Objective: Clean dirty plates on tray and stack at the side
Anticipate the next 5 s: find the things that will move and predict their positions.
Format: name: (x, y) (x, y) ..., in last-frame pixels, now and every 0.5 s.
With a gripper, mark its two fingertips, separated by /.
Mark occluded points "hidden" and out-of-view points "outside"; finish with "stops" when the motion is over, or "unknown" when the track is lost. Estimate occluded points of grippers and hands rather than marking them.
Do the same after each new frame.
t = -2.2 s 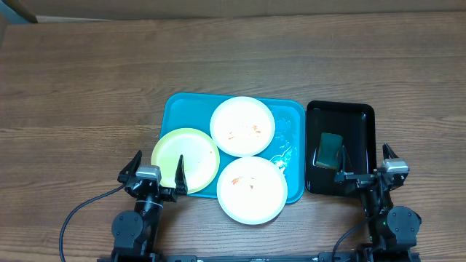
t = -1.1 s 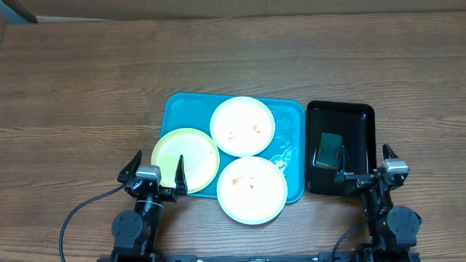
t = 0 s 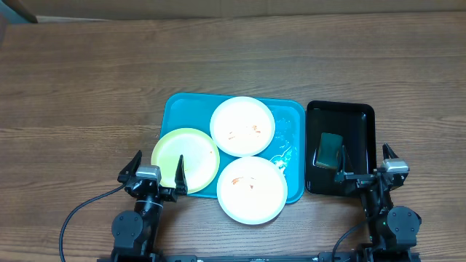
robot's left gripper: (141, 152)/(180, 156) (141, 152)/(180, 156) (142, 155)/(180, 158) (141, 156)/(179, 159) (140, 155)/(179, 159) (138, 153)/(175, 152) (127, 137)/(161, 133) (142, 150)/(166, 148) (151, 154)/(160, 153) (156, 155)/(159, 155) (146, 153)/(169, 151)
robot's right gripper: (342, 149)/(382, 146) (342, 149)/(382, 146) (342, 148)/(382, 145) (340, 151)/(377, 150) (342, 143)/(379, 148) (337, 132)/(373, 140) (336, 134)/(372, 142) (336, 134)/(371, 142) (336, 135)/(371, 142) (335, 138)/(371, 145) (333, 140)/(368, 148)

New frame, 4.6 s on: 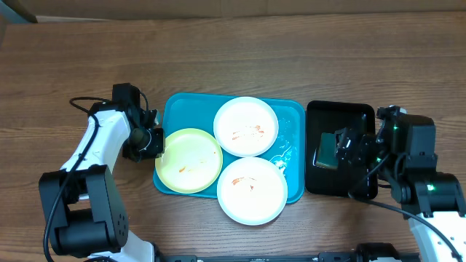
yellow-green plate: (189, 161) (189, 161) (189, 161) (189, 159) (188, 154) (181, 140) stops
robot's left gripper: (155, 155)/(159, 155) (146, 150)/(168, 148) (152, 148)/(170, 148) (157, 155)/(157, 155) (153, 152)/(153, 152) (146, 142)/(146, 142) stops
robot's right gripper: (335, 138)/(370, 145) (333, 140)/(368, 148) (333, 142)/(368, 150) (333, 142)/(368, 151) (333, 142)/(368, 151) (333, 140)/(368, 148) (331, 136)/(355, 141) (319, 152)/(341, 157) (319, 151)/(339, 156) (322, 150)/(336, 153) (326, 155)/(331, 157)

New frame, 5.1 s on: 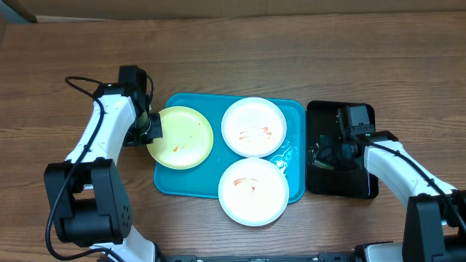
yellow-green plate: (180, 138) (181, 138) (181, 138) (181, 138) (185, 138) (189, 138) (191, 139) (193, 140) (194, 140) (194, 138) (195, 136)
green and yellow sponge: (326, 152) (331, 143) (330, 141) (327, 145) (315, 129) (293, 121) (258, 126) (222, 131) (201, 135) stops
robot's left gripper: (146, 141)/(146, 141) (146, 141)/(146, 141) (146, 142)/(146, 141) (146, 142)/(146, 142) (154, 141)/(154, 141) (156, 141)/(156, 141) (158, 141)/(158, 141) (161, 142)/(161, 142) stops
robot's right gripper: (327, 156)/(330, 157) (333, 145)/(333, 145) (331, 150)/(331, 150) (331, 150)/(332, 150) (320, 127)/(320, 127) (284, 124)/(284, 124) (227, 143)/(227, 143) (208, 158)/(208, 158) (208, 127)/(208, 127) (196, 150)/(196, 150) (198, 152)/(198, 152)

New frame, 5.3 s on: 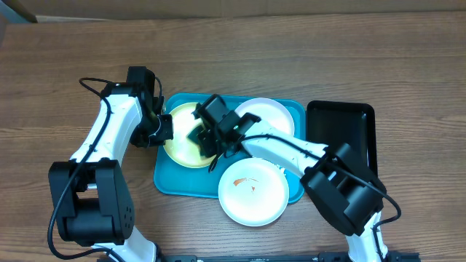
yellow-green plate: (195, 135) (194, 138) (195, 144) (196, 146) (196, 144) (194, 146) (192, 148) (199, 154) stops
green and yellow sponge: (200, 139) (208, 124) (207, 119) (219, 122) (241, 114) (258, 113) (249, 123) (232, 131) (219, 137) (218, 138) (215, 127)
robot's left gripper: (162, 143)/(162, 143) (161, 145)/(161, 145) (161, 145)/(161, 145) (162, 145)/(162, 145) (159, 143)/(159, 143) (166, 152)/(166, 152) (164, 145)/(164, 145) (166, 152)/(166, 152) stops
robot's right gripper: (210, 141)/(210, 141) (206, 120)/(206, 120) (214, 122)/(214, 122) (221, 131)/(221, 131) (252, 114)/(252, 114) (253, 121)/(253, 121) (257, 124)/(257, 124) (234, 135)/(234, 135) (228, 141)/(228, 141) (224, 142)/(224, 142) (215, 133)/(215, 133)

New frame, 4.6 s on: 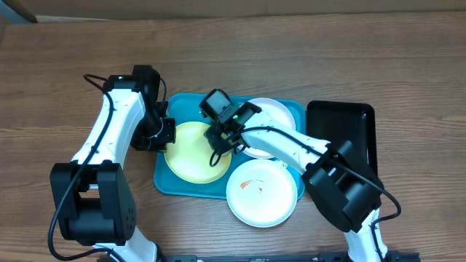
yellow-green plate: (198, 152) (201, 153) (189, 142) (171, 119) (169, 127) (146, 147) (136, 152) stops
green and yellow sponge: (216, 139) (214, 124) (260, 106) (319, 97) (335, 109) (334, 117) (333, 119) (335, 120) stops
robot's left gripper: (164, 151)/(165, 151) (168, 150)/(168, 150) (157, 142)/(158, 142) (138, 113)/(138, 113) (156, 104)/(156, 104) (161, 98)/(161, 98) (158, 107)/(158, 107) (180, 120)/(181, 120) (185, 144)/(185, 144) (160, 153)/(160, 153) (139, 157)/(139, 157)
robot's right gripper: (221, 143)/(221, 143) (218, 128)/(218, 128) (266, 108)/(266, 108) (331, 95)/(331, 95) (339, 112)/(339, 112) (335, 122)/(335, 122) (335, 122)/(335, 122) (336, 122)/(336, 122) (338, 124)/(338, 124) stops

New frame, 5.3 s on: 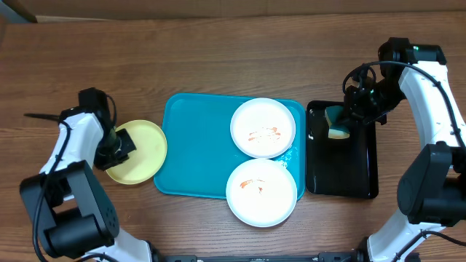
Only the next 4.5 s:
yellow-green plate: (134, 152) (126, 154) (119, 154) (113, 154) stops
green and yellow sponge: (337, 122) (337, 123) (338, 123) (339, 122) (339, 127) (335, 140) (338, 143) (356, 127) (353, 141) (347, 144)
robot's left gripper: (119, 162)/(119, 162) (99, 161)/(103, 159) (83, 160)/(89, 154) (81, 157)/(87, 150) (137, 91)/(152, 86) (208, 110)/(224, 112) (214, 113)/(232, 115) (214, 114)/(232, 116) (213, 113)/(232, 115) (222, 123)/(240, 125)
robot's right gripper: (338, 125)/(339, 125) (339, 125)/(339, 125) (339, 126)/(339, 126) (340, 126)/(340, 126) (346, 121)/(346, 122) (336, 146)/(336, 146) (341, 146)/(341, 146) (360, 132)/(361, 132) (354, 143)/(354, 143) (350, 148)/(350, 148)

